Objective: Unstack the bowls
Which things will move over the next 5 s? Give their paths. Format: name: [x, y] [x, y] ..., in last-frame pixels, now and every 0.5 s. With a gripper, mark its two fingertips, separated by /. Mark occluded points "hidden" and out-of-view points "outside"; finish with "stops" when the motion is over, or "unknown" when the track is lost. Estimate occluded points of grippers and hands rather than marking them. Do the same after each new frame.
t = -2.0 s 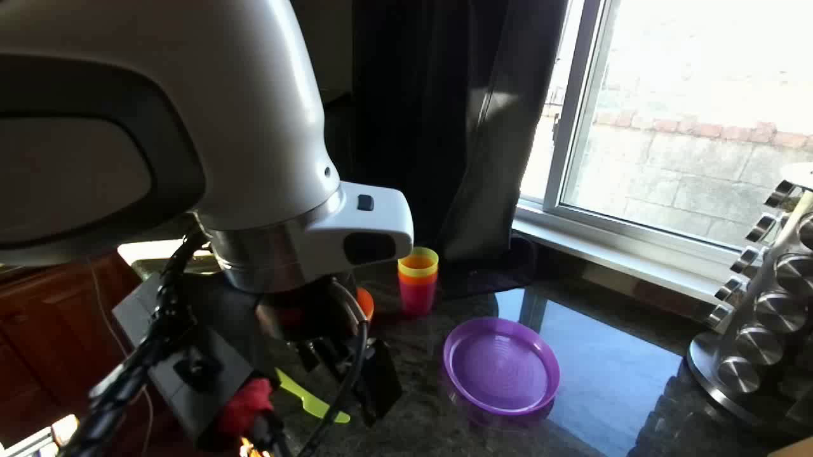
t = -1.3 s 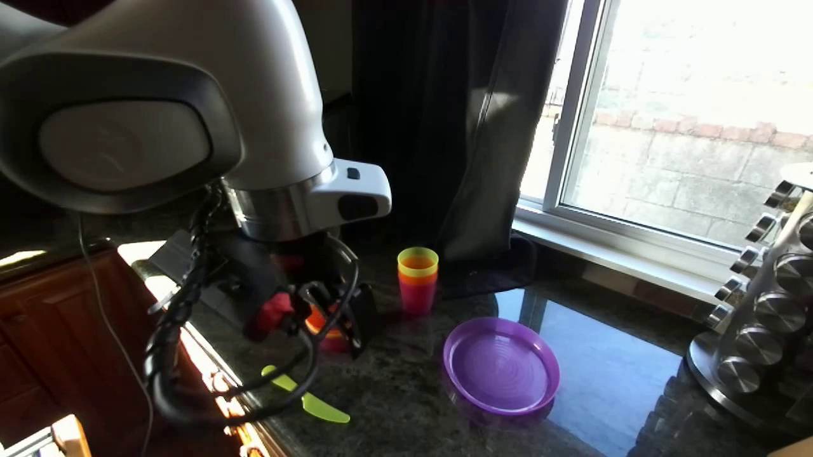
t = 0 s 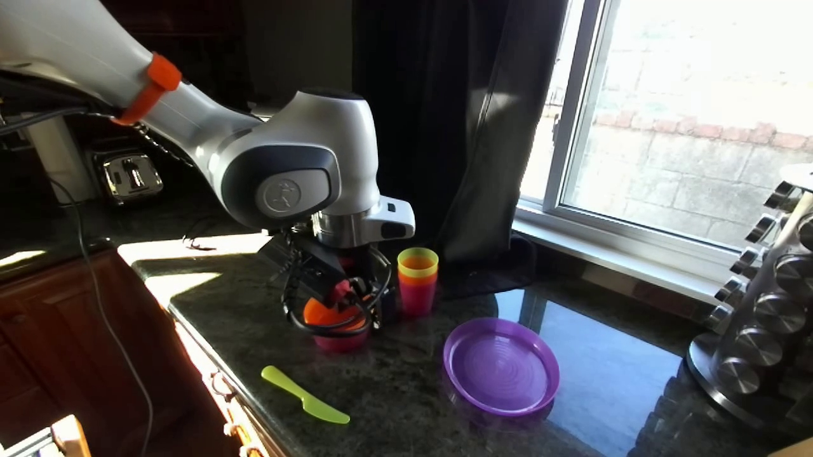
orange bowl: [338, 312] [339, 312] [344, 308] [345, 303] [345, 297] [336, 289] [311, 279] [293, 286] [275, 294] [272, 298] [274, 301]
gripper: [376, 332]/[345, 310] [370, 327]/[360, 320] [370, 319]/[369, 319] [370, 314]/[369, 313] [369, 302]/[368, 301] [366, 295]/[365, 294] [338, 276]/[337, 275] [306, 258]/[304, 258] [302, 277]/[300, 277] [307, 286]/[299, 286] [342, 274]/[306, 272]

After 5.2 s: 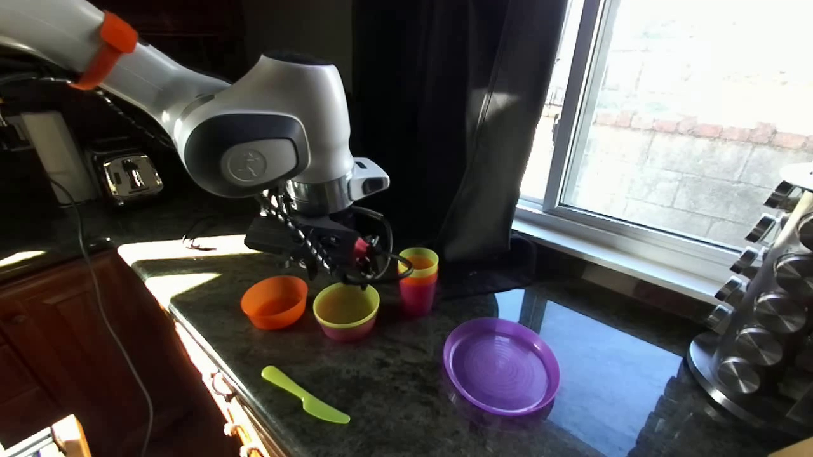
lime green bowl: [346, 310] [346, 310] [346, 310] [346, 310] [346, 310] [343, 309] [341, 307] [340, 304] [340, 296] stops
gripper: [363, 286]/[317, 278] [374, 322]/[331, 298] [366, 332]/[330, 304] [364, 332]/[339, 310] [358, 329]/[352, 322] [359, 326]/[358, 324] [361, 323]/[360, 322] [362, 320]/[360, 318] [362, 310]/[360, 308] [360, 298]/[358, 296] [358, 306]/[356, 304]

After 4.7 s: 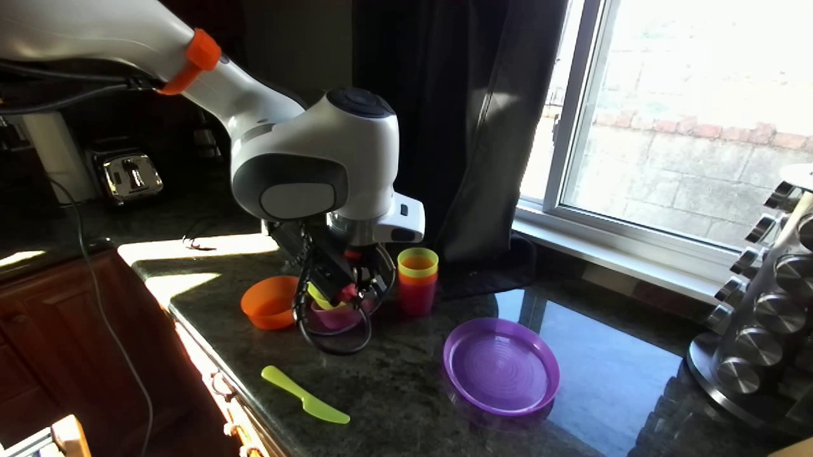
lime green bowl: [340, 287] [339, 295] [337, 302] [333, 299] [321, 319] [320, 355] [340, 382] [357, 383] [366, 377] stops
gripper: [360, 299]/[358, 298] [356, 310]/[355, 309] [356, 313]/[354, 311] [354, 306]/[353, 305] [353, 325]/[351, 323] [361, 359]/[359, 357] [375, 390]/[373, 389] [394, 396]/[393, 394] [407, 392]/[393, 383] [428, 391]/[385, 363] [407, 344]/[360, 310]

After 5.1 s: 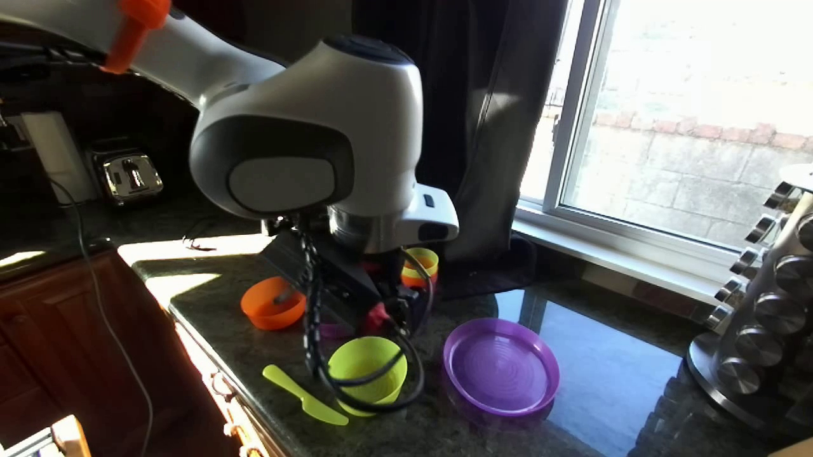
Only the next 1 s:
gripper: [397, 335]/[352, 302] [330, 285]/[292, 255] [306, 269]/[271, 242]

